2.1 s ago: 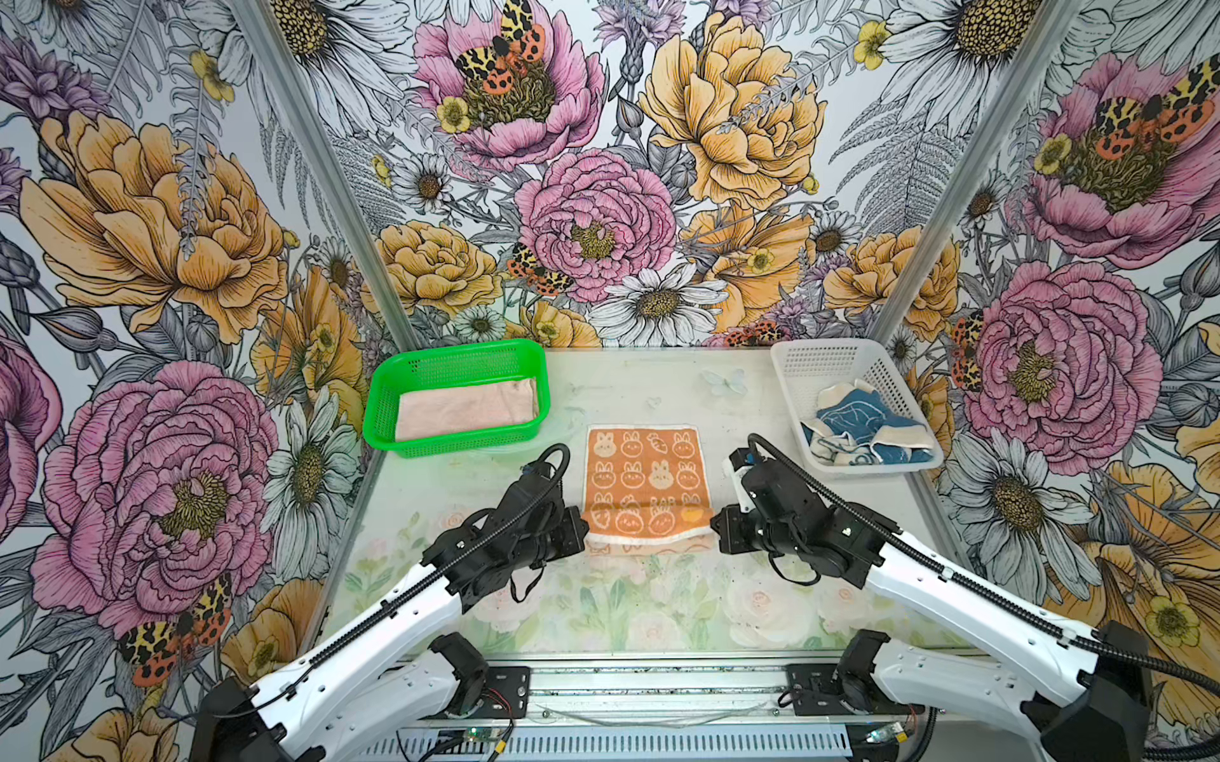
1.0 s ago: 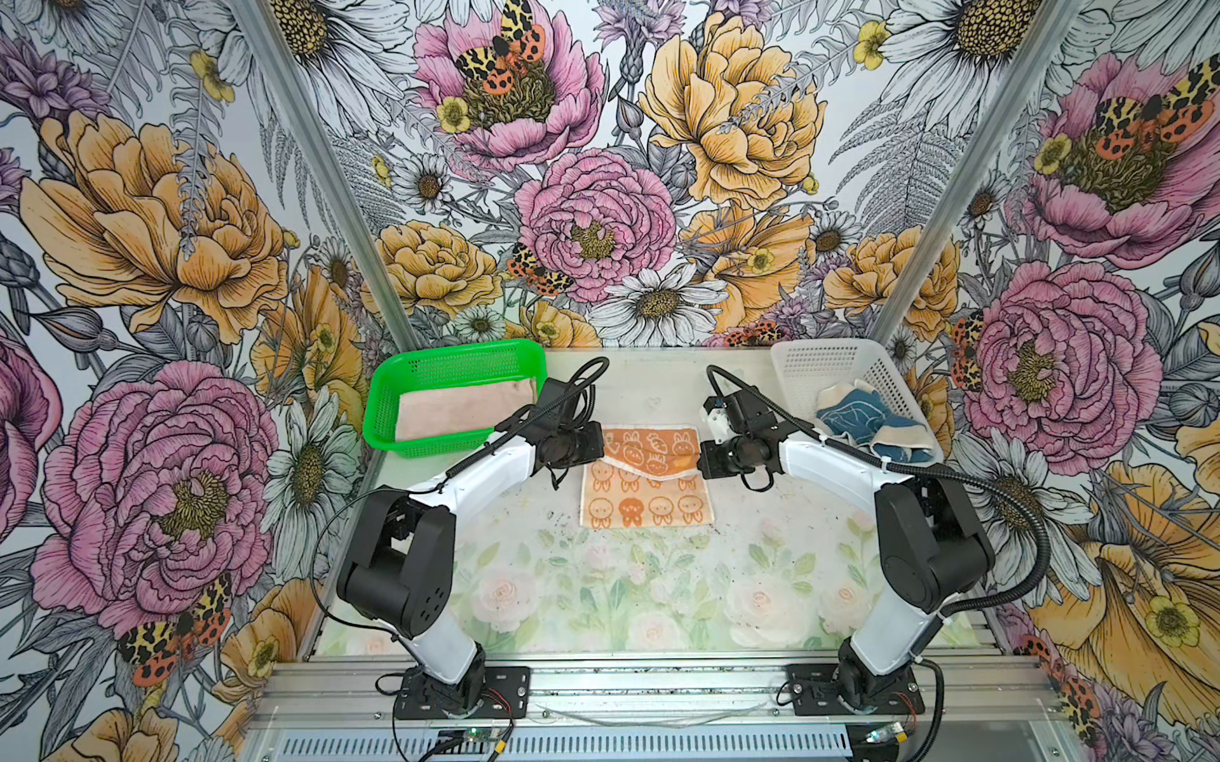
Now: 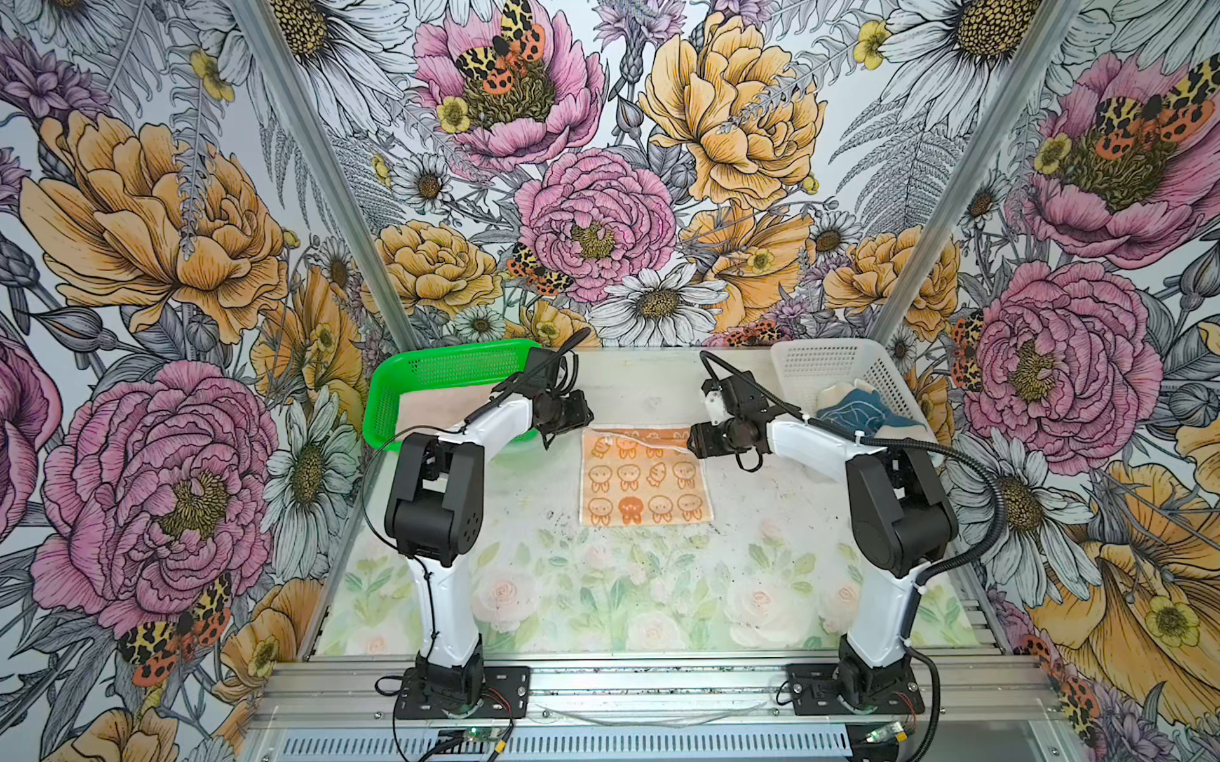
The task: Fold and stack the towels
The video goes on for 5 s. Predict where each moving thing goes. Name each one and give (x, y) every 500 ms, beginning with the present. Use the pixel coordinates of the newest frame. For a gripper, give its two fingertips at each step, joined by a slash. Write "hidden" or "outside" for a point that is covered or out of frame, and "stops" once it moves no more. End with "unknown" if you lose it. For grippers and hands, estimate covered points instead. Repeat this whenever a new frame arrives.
orange patterned towel: (646, 478) (646, 476) (646, 476) (646, 476) (646, 476) (646, 476) (646, 476) (646, 476) (652, 495) (657, 513) (658, 514)
left gripper: (593, 413)/(587, 425) (595, 411)/(589, 423) (588, 421)/(583, 432) (592, 428)/(586, 438) (602, 446)/(599, 455) (604, 512)/(600, 524) (599, 518)/(593, 528) (595, 522)/(591, 528) (603, 544)/(600, 551) (611, 566)/(609, 574) (603, 557)/(601, 563)
right gripper: (686, 440)/(688, 448) (686, 442)/(692, 455) (686, 433)/(692, 449) (687, 429)/(693, 446) (692, 436)/(698, 453) (700, 484)/(709, 501) (700, 507)/(709, 522) (709, 518)/(711, 526) (717, 535)/(720, 542) (726, 551)/(729, 559) (719, 542)/(721, 548)

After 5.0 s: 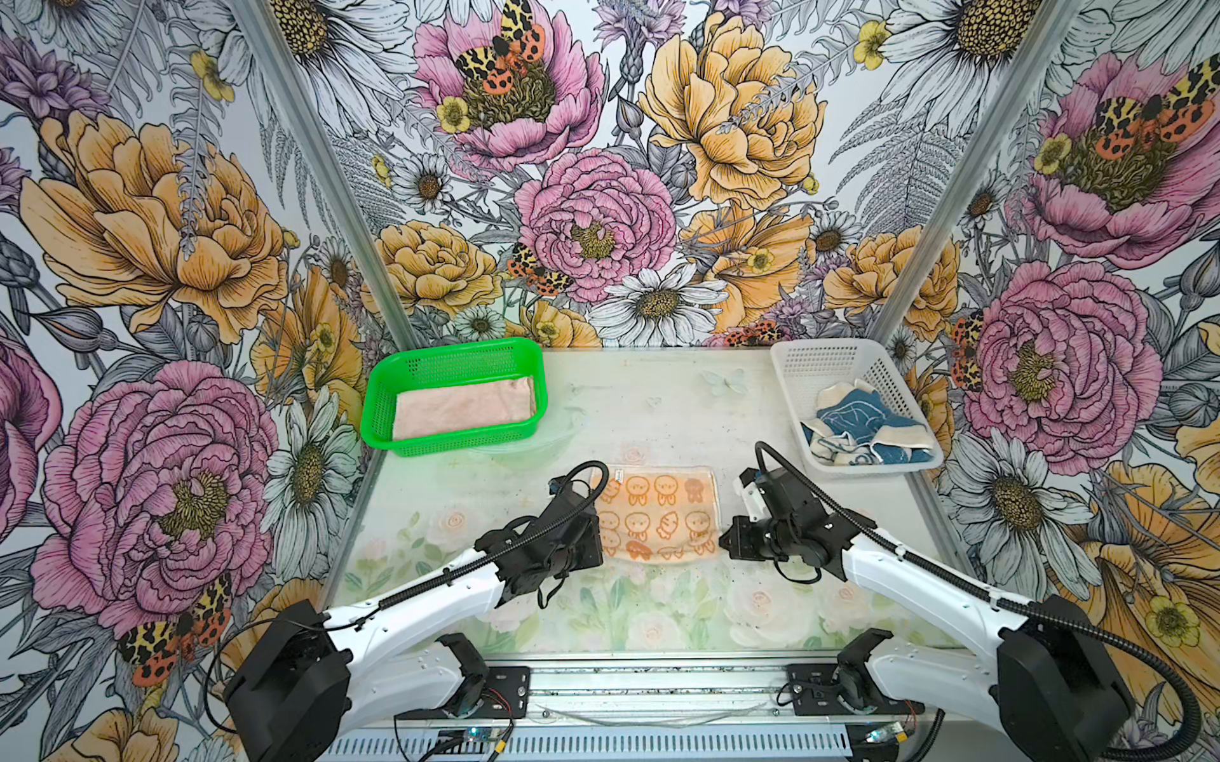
orange patterned towel: (658, 514) (660, 501) (654, 495) (652, 495) (652, 495) (650, 488) (639, 460) (564, 415) (534, 389) (512, 392) (485, 401)
left gripper: (602, 556)/(600, 562) (608, 503)/(606, 509) (608, 475)/(606, 481) (603, 485)/(602, 498) (608, 487)/(608, 504) (620, 477)/(618, 492) (619, 442)/(615, 449) (561, 389)/(555, 393) (511, 368)/(505, 372) (484, 379)/(478, 383) (462, 381)/(452, 387)
right gripper: (719, 541)/(721, 547) (717, 499)/(719, 505) (713, 486)/(718, 494) (689, 493)/(701, 506) (674, 498)/(690, 514) (667, 493)/(687, 510) (667, 484)/(688, 507) stops

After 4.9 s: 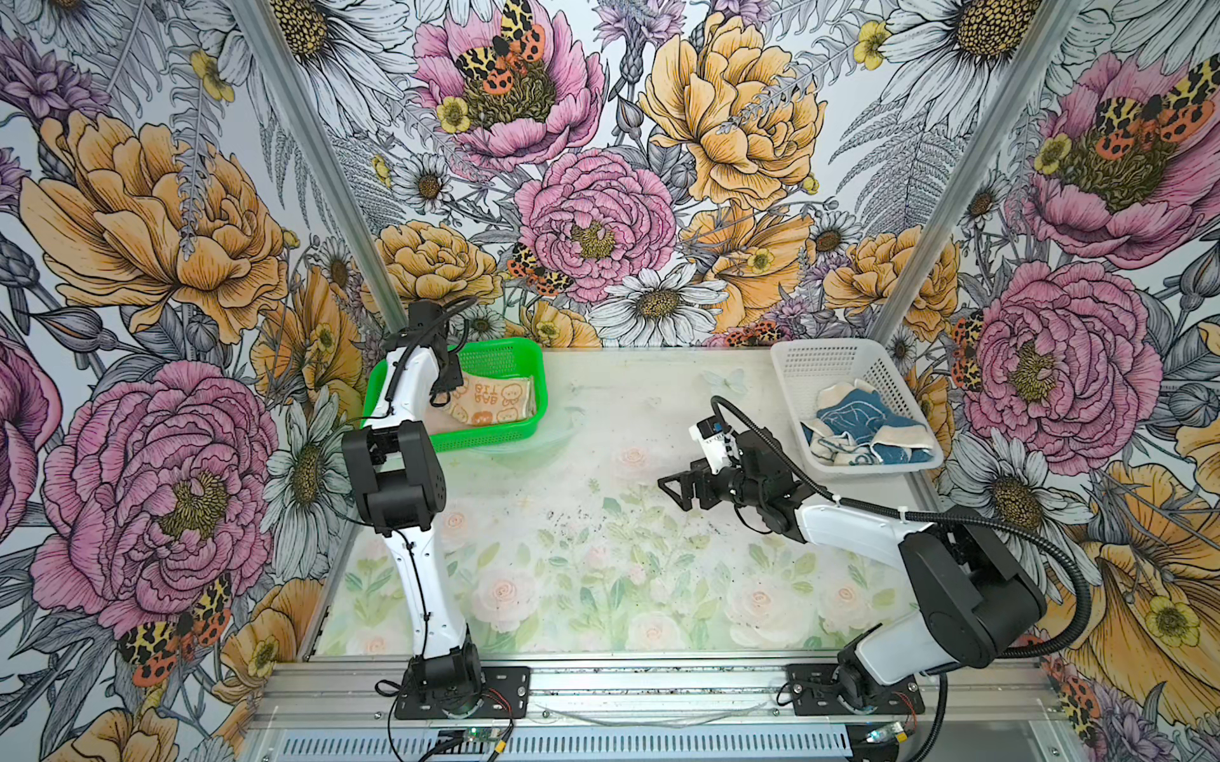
blue Doraemon towel: (864, 427) (864, 427) (864, 427) (864, 427) (863, 427) (861, 429) (859, 430) (787, 360) (667, 461) (677, 511) (681, 522)
left gripper: (459, 385)/(452, 389) (471, 368)/(454, 383) (553, 396)/(528, 418) (635, 425)/(603, 453) (685, 442)/(648, 474) (685, 442)/(648, 474) (686, 442)/(648, 474) (656, 410)/(621, 448) (608, 379)/(585, 421) (600, 392)/(593, 425) (627, 436)/(621, 463)
right gripper: (658, 480)/(686, 509) (663, 482)/(688, 511) (733, 451)/(755, 477) (803, 420)/(822, 443) (843, 404)/(859, 423) (839, 408)/(852, 422) (835, 412)/(845, 421) (759, 333)/(762, 345) (717, 480)/(721, 488) (709, 562)/(713, 570) (700, 543)/(713, 562)

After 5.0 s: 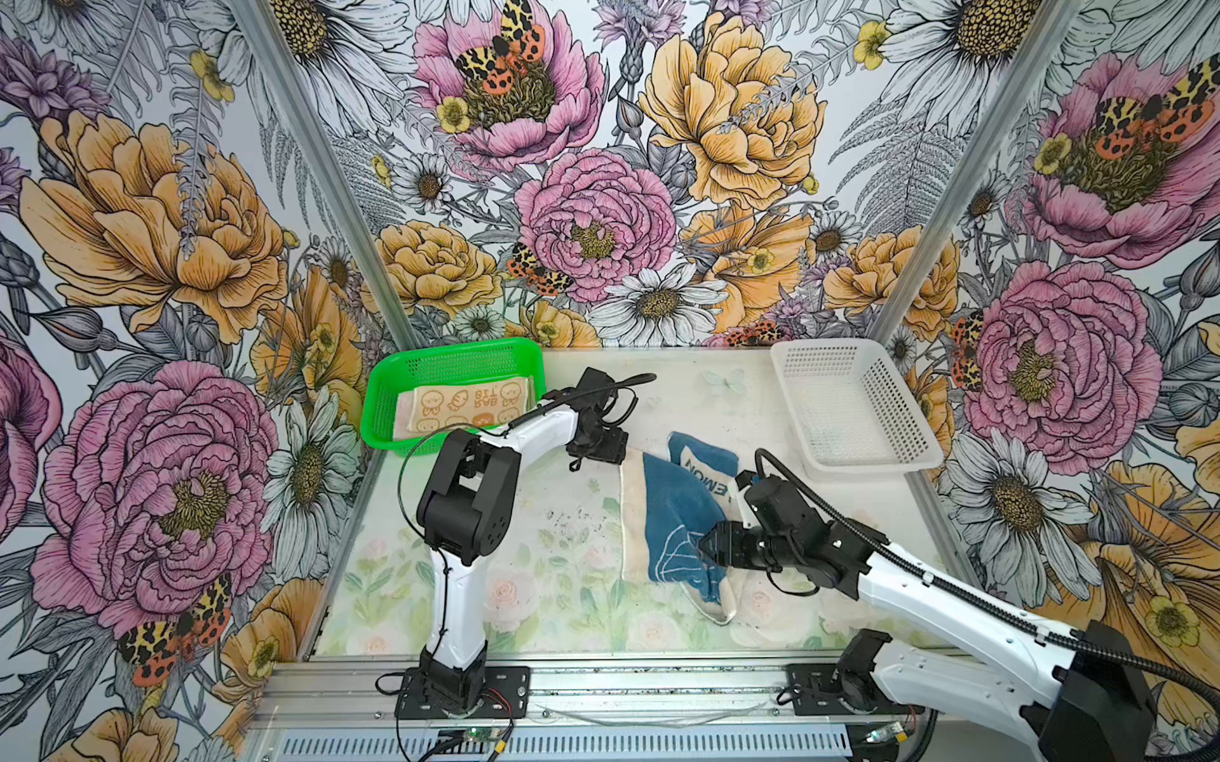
blue Doraemon towel: (681, 522) (681, 522) (691, 499) (685, 516) (682, 527) stops
left gripper: (627, 436)/(621, 463) (634, 438)/(629, 460) (613, 406)/(613, 429) (597, 389)/(591, 410) (624, 413)/(619, 434) (660, 439)/(656, 463) (679, 455)/(674, 478) (686, 464)/(679, 486) (689, 469)/(681, 490) stops
right gripper: (700, 543)/(713, 562) (696, 500)/(707, 516) (688, 432)/(693, 441) (676, 551)/(687, 567) (679, 579)/(697, 604) (696, 551)/(718, 583) (716, 540)/(738, 573) stops

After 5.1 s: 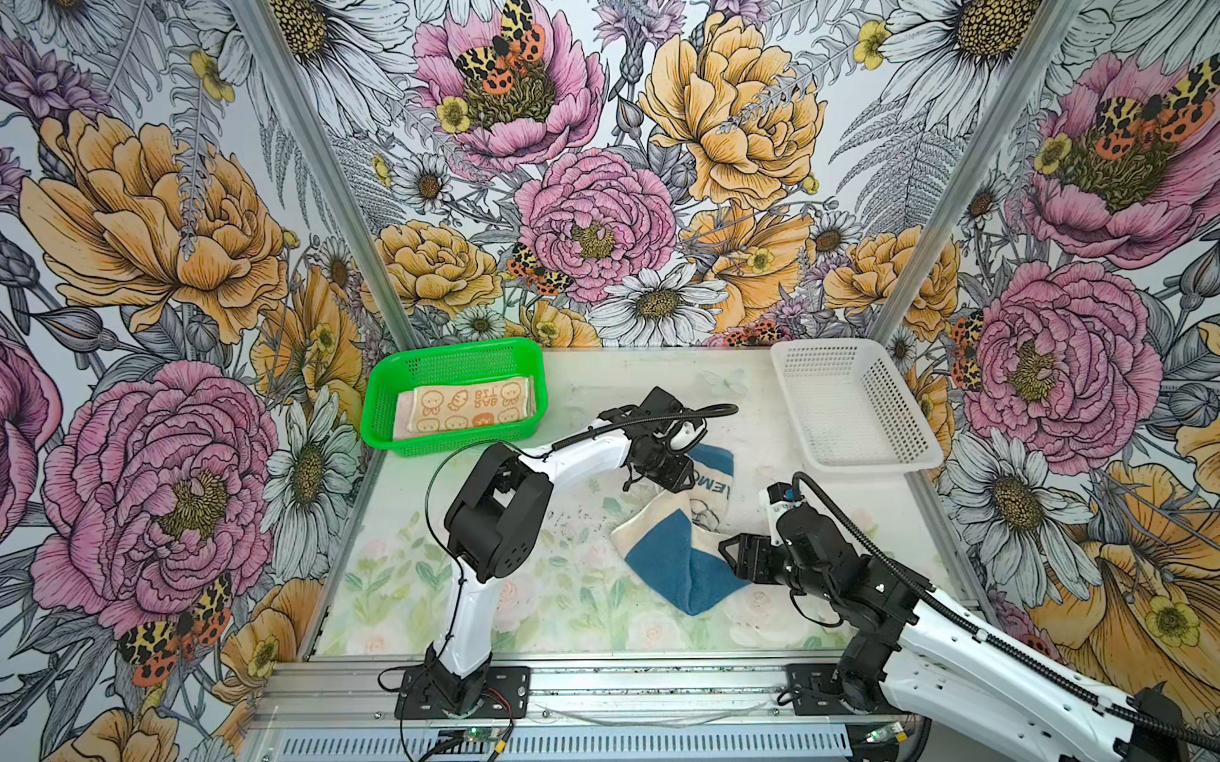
blue Doraemon towel: (682, 528) (682, 528) (686, 526) (676, 538) (672, 549) stops
left gripper: (694, 474)/(682, 491) (688, 488)/(681, 497) (679, 471)/(669, 480) (591, 541)/(588, 549) (561, 568)/(559, 577) (555, 575)/(553, 585) (555, 575)/(553, 585) (555, 575)/(553, 585) (560, 569)/(558, 578) (568, 563)/(564, 571) (569, 562)/(566, 570)
right gripper: (719, 543)/(740, 575) (719, 543)/(740, 575) (721, 541)/(740, 573) (708, 535)/(729, 563) (669, 522)/(684, 542) (641, 514)/(651, 528) (646, 517)/(654, 528) (652, 515)/(659, 526) (693, 566)/(706, 586) (708, 587)/(727, 608) (700, 580)/(724, 602)

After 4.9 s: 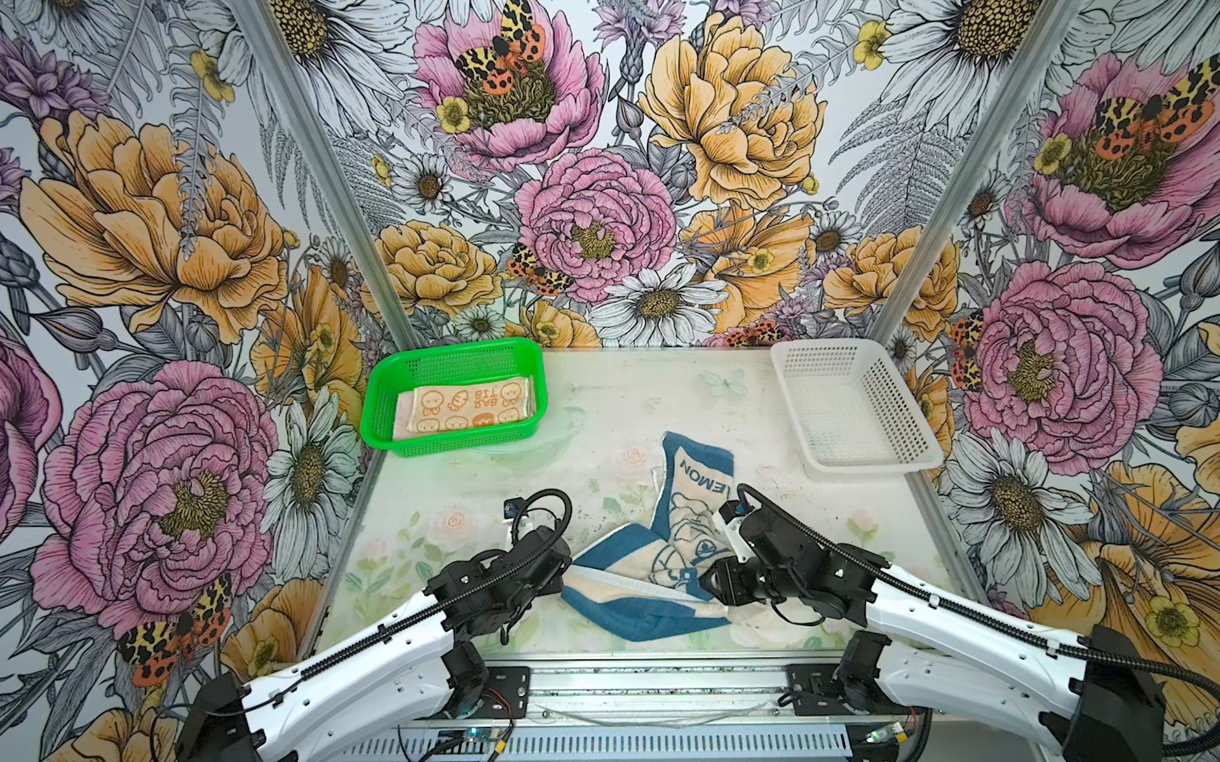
blue Doraemon towel: (669, 552) (669, 552) (669, 552) (669, 552) (668, 551) (665, 543) (654, 484) (681, 406) (682, 413) (669, 445) (658, 471)
left gripper: (570, 562)/(566, 570) (568, 562)/(564, 570) (568, 562)/(564, 570) (572, 560)/(568, 568) (571, 558)/(567, 566) (565, 539)/(562, 547) (526, 407)/(527, 415) (489, 272)/(493, 280) (487, 213)/(493, 220) (532, 244)/(535, 253) (577, 312)/(576, 321)
right gripper: (700, 579)/(724, 602) (700, 581)/(724, 604) (714, 597)/(731, 616) (715, 603)/(730, 619) (717, 587)/(726, 598) (722, 553)/(725, 561) (769, 415)/(770, 423) (907, 292)/(902, 301) (918, 231)/(911, 240) (837, 251)/(834, 259) (759, 310)/(759, 317)

